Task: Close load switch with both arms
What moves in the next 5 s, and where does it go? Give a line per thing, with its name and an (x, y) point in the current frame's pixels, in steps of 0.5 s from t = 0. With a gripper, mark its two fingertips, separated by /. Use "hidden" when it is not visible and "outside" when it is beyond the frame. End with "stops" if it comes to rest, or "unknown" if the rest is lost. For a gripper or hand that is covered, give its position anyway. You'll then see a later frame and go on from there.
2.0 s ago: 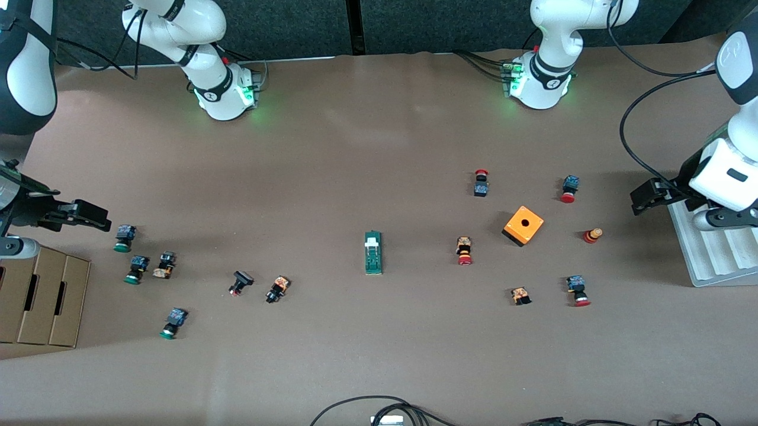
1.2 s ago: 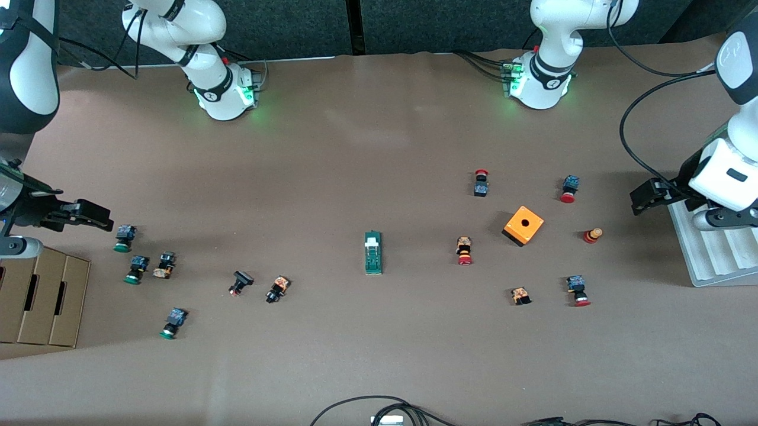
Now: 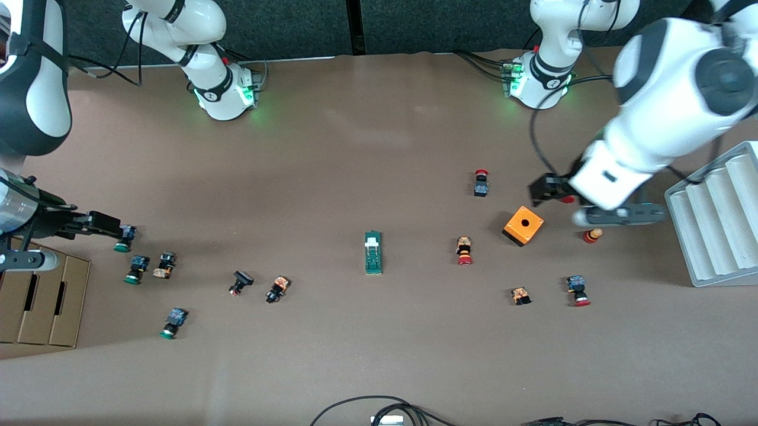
robot's left gripper: (536, 204)/(579, 202) (468, 211)/(509, 209) (414, 215)/(452, 210) (377, 225)/(411, 218) (364, 230)/(395, 221) (360, 233)/(389, 224) (357, 239)/(386, 233) (359, 244)/(387, 240) (362, 246)/(386, 242) stops
robot's right gripper: (76, 235)/(120, 235) (81, 239)/(123, 238) (84, 250)/(127, 246) (94, 256)/(134, 252) (96, 257)/(135, 253) (96, 259)/(135, 254) (98, 261)/(136, 254) (101, 261)/(139, 253) (126, 269)/(163, 259) (183, 269)/(218, 253) (241, 263)/(270, 239)

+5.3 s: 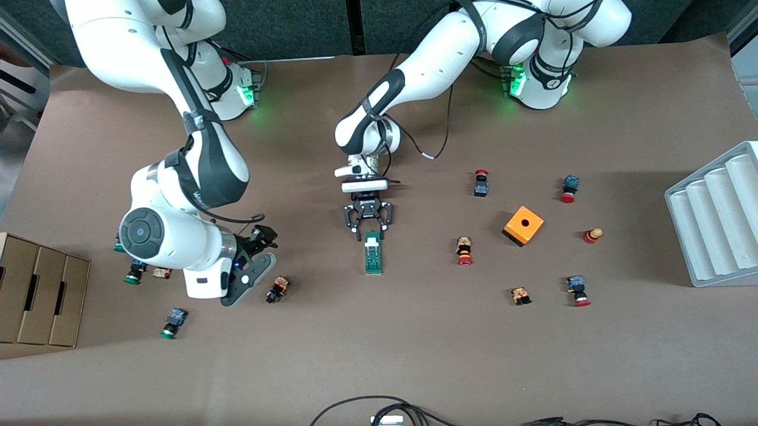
robot's right gripper: (248, 274)/(274, 246) (281, 279)/(302, 247) (309, 277)/(326, 244) (321, 283)/(333, 250) (341, 276)/(351, 244) (350, 276)/(358, 244) (356, 273)/(363, 242) (365, 269)/(371, 238) (362, 270)/(368, 240) (363, 270)/(369, 241) (368, 264)/(373, 235)

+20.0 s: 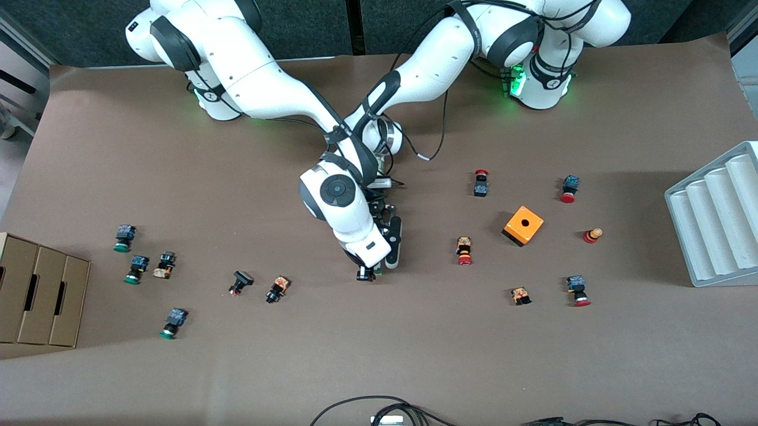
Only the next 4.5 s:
robot's right gripper: (373, 278)/(375, 263) (374, 279)/(376, 264) (374, 281)/(376, 266) (374, 282)/(376, 267) (373, 283)/(375, 268) (373, 284)/(376, 268) (372, 288)/(379, 257) (350, 282)/(367, 250) (265, 304)/(297, 275) (209, 310)/(245, 286)

